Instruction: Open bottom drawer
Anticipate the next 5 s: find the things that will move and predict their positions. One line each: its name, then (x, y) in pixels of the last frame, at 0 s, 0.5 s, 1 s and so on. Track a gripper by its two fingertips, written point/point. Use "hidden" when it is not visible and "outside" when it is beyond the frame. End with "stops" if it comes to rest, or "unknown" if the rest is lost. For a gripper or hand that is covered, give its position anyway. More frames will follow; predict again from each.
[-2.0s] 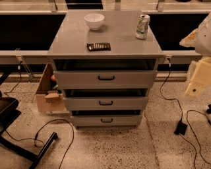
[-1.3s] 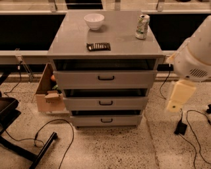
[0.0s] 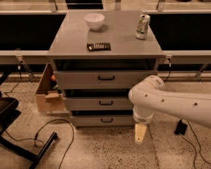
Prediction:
robot gripper with yellow fingers: (138, 144)/(137, 136) (138, 145)/(137, 138) (133, 146)/(132, 139) (128, 143)/(128, 138) (124, 141)/(124, 137) (125, 141)/(125, 136) (125, 139)/(125, 135) (124, 138)/(124, 133) (123, 136)/(123, 132) stops

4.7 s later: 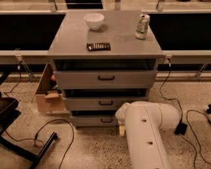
robot gripper with yellow fingers: (122, 136)/(122, 132) (122, 135)/(122, 131) (122, 133)/(122, 129) (123, 130)/(123, 127) (123, 128)/(123, 124) (124, 128)/(124, 125) (124, 129)/(124, 125) (124, 129)/(124, 126) (123, 131)/(124, 126) (123, 137)/(124, 129) (122, 140)/(124, 131)

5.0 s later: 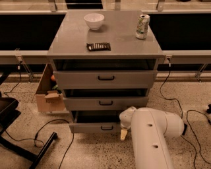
gray drawer with black handle: (106, 123) (106, 125) (107, 127) (107, 128) (107, 129) (107, 129) stops
robot gripper with yellow fingers: (122, 140)/(124, 131) (125, 140)/(126, 134) (127, 138)/(127, 134) (128, 139)/(128, 135) (128, 140)/(128, 136) (128, 140)/(128, 137) (129, 142)/(129, 138) (129, 143)/(129, 139) (130, 143)/(130, 140) (130, 146)/(130, 141) (129, 151)/(129, 143)

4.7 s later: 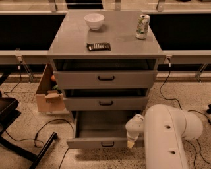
gray drawer with black handle: (107, 130) (107, 130) (107, 130) (107, 132) (107, 135) stops
robot gripper with yellow fingers: (130, 148)/(130, 142) (128, 153)/(129, 144) (128, 158)/(130, 147) (131, 157)/(132, 148) (133, 154)/(133, 150) (133, 154)/(133, 150) (133, 154)/(133, 150) (133, 154)/(133, 150) (133, 154)/(133, 150) (132, 159)/(133, 153) (131, 164)/(132, 156)

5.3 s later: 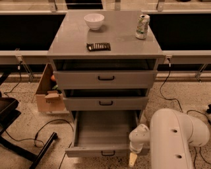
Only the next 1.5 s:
robot gripper with yellow fingers: (131, 167)/(132, 158) (132, 167)/(133, 159) (136, 165)/(136, 158) (139, 164)/(138, 157)

